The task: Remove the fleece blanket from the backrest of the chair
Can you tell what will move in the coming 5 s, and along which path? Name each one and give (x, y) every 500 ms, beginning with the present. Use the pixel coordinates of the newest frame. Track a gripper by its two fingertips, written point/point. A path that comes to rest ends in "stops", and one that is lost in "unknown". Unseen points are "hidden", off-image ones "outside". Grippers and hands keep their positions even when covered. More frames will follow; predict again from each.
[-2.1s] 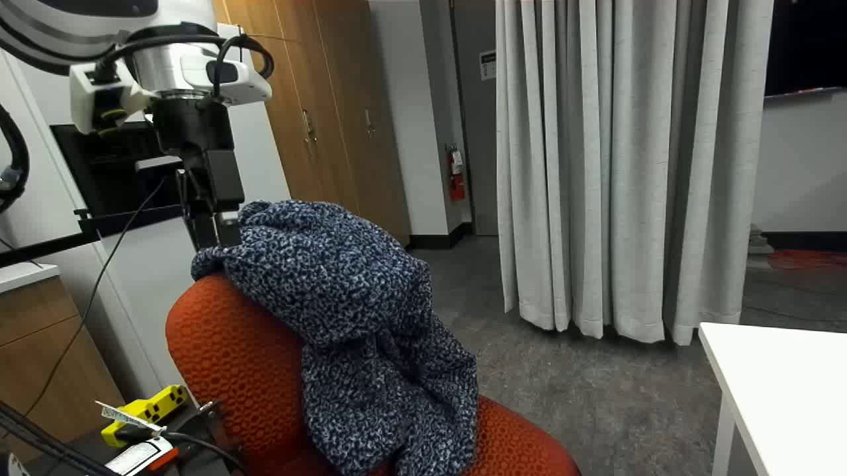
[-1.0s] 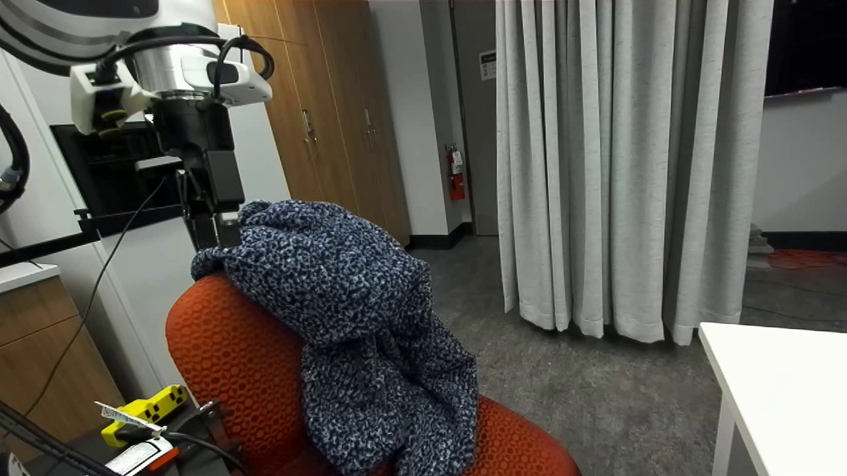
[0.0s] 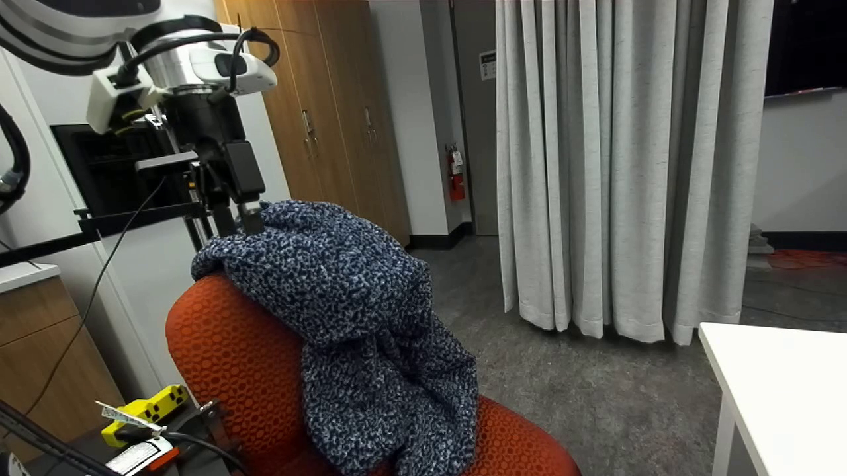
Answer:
gripper: (254, 234)/(229, 237) (287, 216)/(254, 219) (294, 215)/(258, 217) (295, 214)/(258, 217) (311, 202)/(266, 209) (253, 154)/(211, 157) (257, 155)/(217, 158) (256, 161)/(217, 164) (263, 187)/(225, 189) (275, 215)/(238, 216) (272, 231)/(245, 230)

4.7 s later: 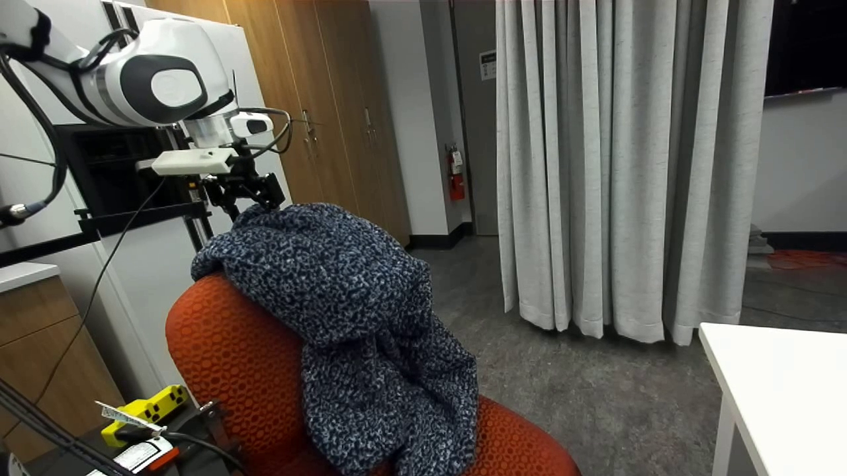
blue speckled fleece blanket: (356, 328) (356, 328) (355, 319) (360, 295) (367, 271) (373, 239) (382, 218) (379, 225) (378, 259) (373, 297) (368, 335)
gripper: (275, 224)/(239, 224) (271, 230)/(253, 230) (285, 186)/(282, 186) (320, 95)/(318, 96) (338, 35)/(336, 36) outside outside outside (326, 3)/(324, 5) (340, 87)/(338, 88) (329, 148)/(324, 149)

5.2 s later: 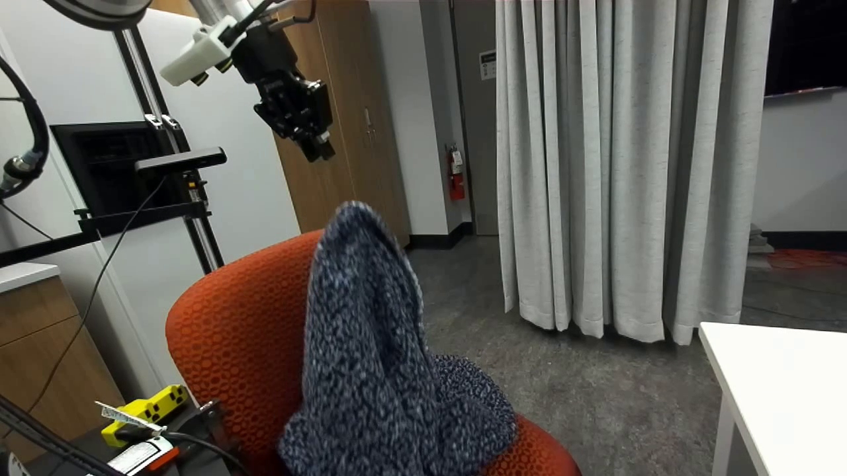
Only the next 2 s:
blue speckled fleece blanket: (385, 381) (404, 414) stops
gripper: (330, 158)/(317, 160) (336, 157)/(302, 162) stops

